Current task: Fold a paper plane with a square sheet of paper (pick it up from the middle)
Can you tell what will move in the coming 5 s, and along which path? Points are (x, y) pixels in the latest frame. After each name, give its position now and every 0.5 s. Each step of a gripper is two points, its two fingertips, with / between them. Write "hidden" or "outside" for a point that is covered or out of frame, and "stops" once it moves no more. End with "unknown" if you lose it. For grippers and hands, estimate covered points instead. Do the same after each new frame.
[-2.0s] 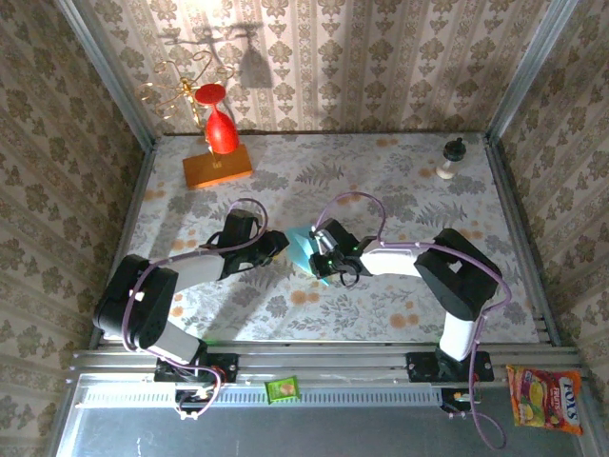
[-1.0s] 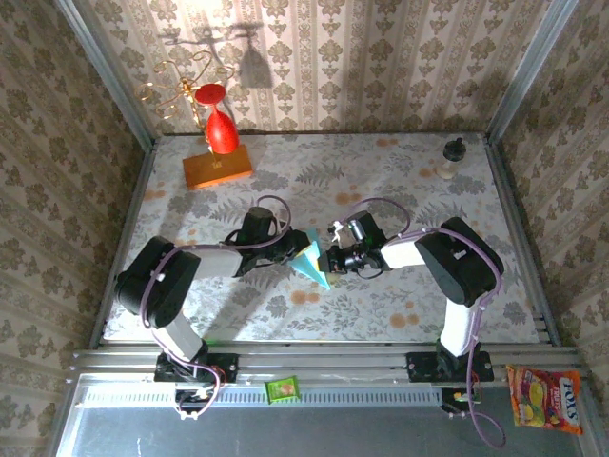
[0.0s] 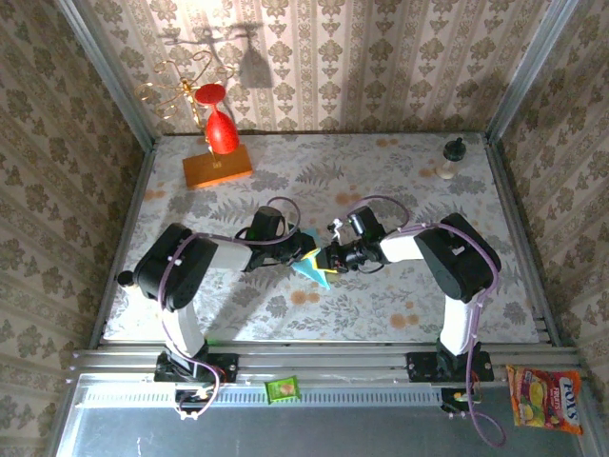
robot's right gripper: (315, 266)/(319, 267) (324, 275)/(329, 276) (327, 277)/(330, 278) (327, 277)/(330, 278) (327, 277)/(330, 278) (327, 277)/(330, 278) (327, 274)/(333, 275) (320, 263)/(330, 264) stops

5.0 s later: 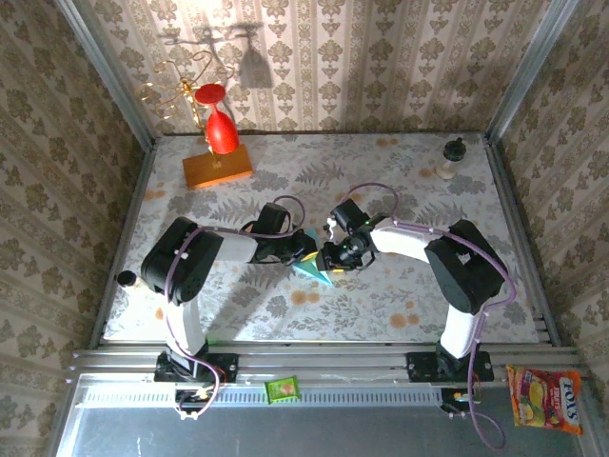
robot's right gripper: (320, 268)/(331, 268) (322, 265)/(330, 265) (324, 268)/(331, 268) (325, 268)/(331, 268) (325, 268)/(331, 268) (325, 268)/(331, 267) (325, 258)/(330, 258) (319, 268)/(321, 268) stops

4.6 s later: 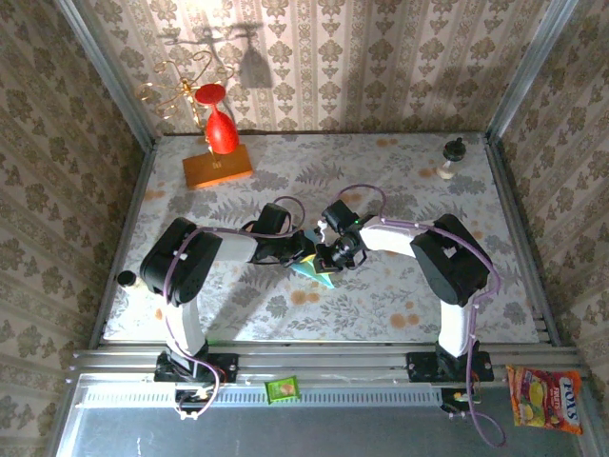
robot's right gripper: (318, 270)/(320, 270) (319, 271)/(321, 271) (323, 275)/(325, 275) (330, 280)/(332, 280) (334, 285)/(337, 285) (326, 271)/(329, 271) (321, 276)/(322, 276) (329, 285)/(331, 285) (331, 274)/(333, 274) (322, 269)/(324, 270) (325, 272)/(327, 272)

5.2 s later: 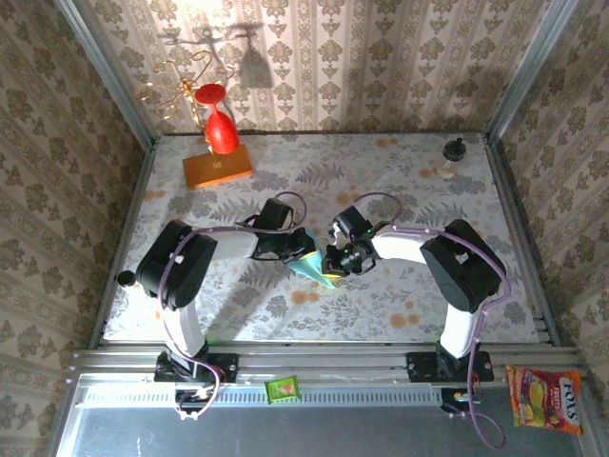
robot's left gripper: (314, 251)/(315, 250) (319, 253)/(320, 252) (318, 261)/(319, 260) (312, 255)/(313, 254) (302, 246)/(304, 245) (282, 232)/(283, 231) (294, 231)/(295, 231) (316, 257)/(317, 257) (306, 249)/(307, 248) (276, 225)/(278, 224) (288, 227)/(294, 223)

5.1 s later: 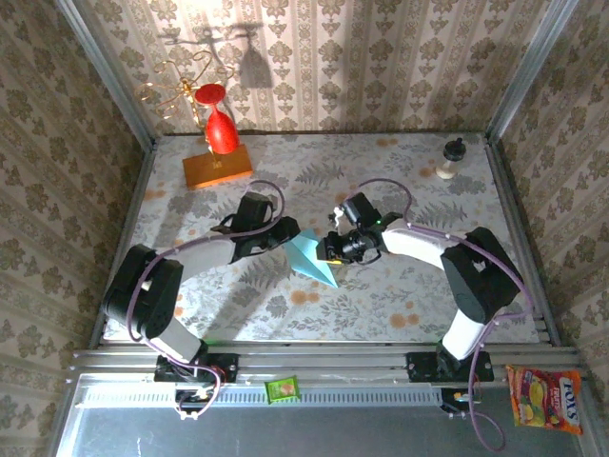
light blue folded paper: (307, 255) (307, 255) (307, 255) (307, 255) (308, 255) (308, 255) (306, 254) (312, 214) (311, 203) (309, 201) (306, 198)
robot's left gripper: (291, 233)/(298, 229) (308, 249)/(310, 247) (308, 248)/(309, 248) (308, 249)/(309, 248) (305, 244)/(312, 241) (273, 248)/(290, 236) (268, 245)/(288, 230) (278, 236)/(298, 222) (305, 240)/(320, 224) (308, 222)/(319, 211) (311, 217)/(317, 211)
robot's right gripper: (319, 257)/(327, 258) (316, 257)/(318, 257) (315, 263)/(316, 263) (333, 282)/(335, 282) (329, 257)/(336, 258) (321, 253)/(327, 254) (318, 250)/(320, 250) (319, 209)/(320, 209) (317, 196)/(318, 197) stops

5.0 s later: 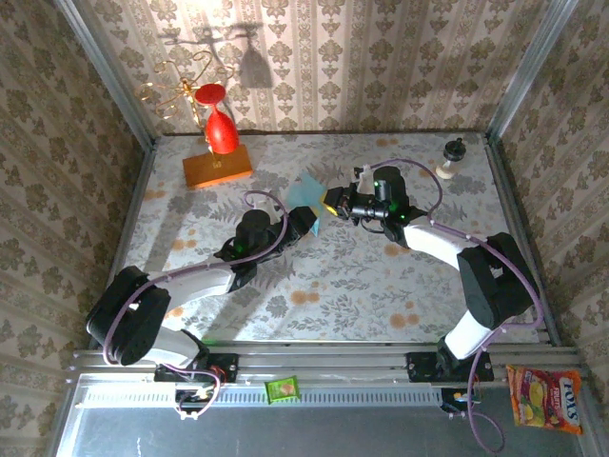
light blue folded paper: (306, 198) (306, 200) (304, 202) (296, 210) (299, 222) (300, 224) (304, 235) (309, 238) (308, 238) (310, 240) (316, 247)
robot's left gripper: (311, 217)/(317, 211) (313, 216)/(315, 213) (305, 220)/(307, 219) (288, 219)/(291, 219) (295, 226)/(297, 228) (301, 233)/(308, 239) (308, 245)/(321, 254) (306, 242)/(319, 245) (297, 247)/(310, 248) (300, 250)/(310, 250) (305, 256)/(313, 255)
robot's right gripper: (320, 198)/(321, 199) (321, 196)/(324, 200) (342, 197)/(350, 204) (364, 200)/(374, 207) (369, 201)/(379, 209) (375, 201)/(385, 210) (375, 205)/(385, 213) (371, 212)/(381, 221) (367, 217)/(377, 225) (352, 229)/(362, 235) (337, 251)/(346, 256)

